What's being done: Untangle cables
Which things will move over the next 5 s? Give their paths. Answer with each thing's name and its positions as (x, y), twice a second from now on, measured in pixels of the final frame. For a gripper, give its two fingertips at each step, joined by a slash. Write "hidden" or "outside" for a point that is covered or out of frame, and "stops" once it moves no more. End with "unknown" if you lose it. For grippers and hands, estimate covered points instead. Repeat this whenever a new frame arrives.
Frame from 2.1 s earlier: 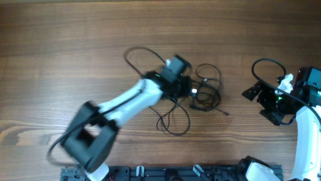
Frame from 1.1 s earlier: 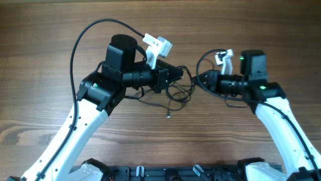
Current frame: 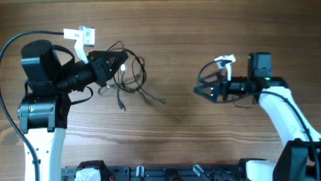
thick black cable: (130, 79) (133, 78) (137, 75) (139, 80) (142, 84) (145, 84) (148, 84) (149, 83) (149, 82) (149, 81) (145, 82)
thin black USB cable: (128, 81) (128, 83) (140, 82) (157, 90) (167, 97) (174, 98) (181, 100) (181, 97) (181, 95) (179, 91) (178, 87)
thin black cable: (135, 76) (138, 75) (166, 77) (207, 87) (217, 90) (210, 83) (204, 76) (204, 76) (204, 76) (195, 75) (155, 71)
robot's left gripper: (126, 55)/(126, 55) (128, 56)/(128, 56) (83, 57)/(83, 57) (38, 68)/(38, 68) (33, 73)/(33, 73) (99, 61)/(102, 58) (118, 80)/(131, 66) (169, 104)/(187, 97) (188, 109)/(196, 105) (179, 87)/(179, 87) (150, 68)/(150, 68)
robot's right gripper: (193, 89)/(199, 79) (146, 113)/(150, 101) (212, 76)/(212, 76) (242, 83)/(242, 83) (276, 93)/(276, 94) (191, 70)/(192, 70) (234, 87)/(254, 103) (237, 87)/(257, 103) (237, 87)/(257, 103) (215, 79)/(233, 87) (181, 79)/(196, 75)

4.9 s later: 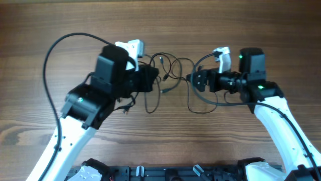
thick black cable: (146, 83) (138, 76) (139, 78) (141, 78) (146, 79) (149, 79) (151, 79) stops
thin black USB cable: (181, 88) (166, 83) (165, 84) (167, 84) (168, 84) (169, 85) (170, 86) stops
thin black cable: (163, 73) (125, 65) (118, 61) (116, 74) (119, 75) (176, 71) (232, 67) (288, 63) (300, 76) (312, 89) (317, 95)
robot's left gripper: (157, 71)/(157, 71) (125, 54)/(125, 54) (114, 46)/(114, 46) (109, 43)/(109, 43) (120, 46)/(120, 45) (141, 51)/(141, 51) (130, 65)/(129, 37) (110, 92)/(116, 65) stops
robot's right gripper: (187, 77)/(202, 74) (160, 82)/(171, 76) (140, 100)/(147, 89) (125, 90)/(134, 74) (115, 89)/(126, 71) (111, 93)/(118, 80) (154, 72)/(154, 71) (320, 28)/(320, 28) outside outside outside

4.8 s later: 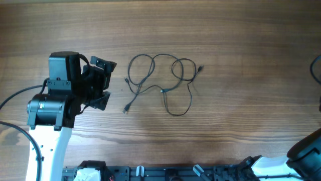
thin black USB cable: (172, 86) (172, 86) (172, 86) (178, 85) (193, 80) (211, 69) (226, 60) hidden (304, 41) (299, 43) (295, 43)
thin black cable: (318, 96) (316, 95) (313, 94) stops
robot's right gripper: outside outside (206, 71)/(220, 84) (178, 92)/(196, 93) (221, 57)/(221, 57) (248, 27)/(248, 27) (263, 9)/(263, 9) outside (312, 26)/(313, 27) (294, 32)/(309, 50) (222, 41)/(237, 57)

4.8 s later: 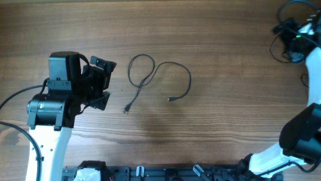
thick black cable: (157, 80) (157, 80) (157, 81) (157, 81) (157, 81) (158, 82) (159, 84) (160, 87) stops
robot's right gripper: (270, 28)/(283, 49) (166, 65)/(186, 71) (135, 78)/(153, 77) (141, 85)/(150, 84) (165, 78)/(171, 77) (135, 80)/(137, 79) (138, 86)/(138, 86) (168, 83)/(168, 83) (154, 82)/(176, 79) (141, 95)/(162, 89) (144, 82)/(167, 78)

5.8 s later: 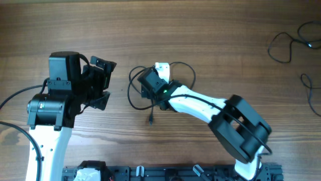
thick black cable: (162, 87) (165, 82) (195, 57) (226, 33) (224, 34) stops
robot's right gripper: (147, 85)/(170, 85) (155, 89)/(156, 89) (211, 16)/(211, 16) (245, 36)/(259, 41) (282, 3)/(313, 14) (269, 78)/(300, 91) (249, 144)/(282, 147) (238, 180)/(271, 173) (244, 111)/(268, 111) (230, 93)/(250, 93) (231, 92)/(256, 90)

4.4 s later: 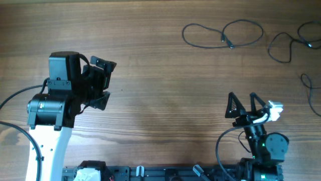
robot's left gripper: (109, 92)/(115, 65) (109, 92)/(115, 65) (109, 92)/(115, 65) (109, 92)/(115, 65) (109, 92)/(115, 65) (109, 92)/(115, 65) (109, 92)/(115, 65) (107, 85)/(118, 61) (84, 118)/(105, 110) (70, 160)/(94, 143) (63, 171)/(87, 156)
robot's right gripper: (231, 93)/(251, 93) (230, 93)/(254, 91) (233, 92)/(258, 91) (236, 91)/(262, 91) stops

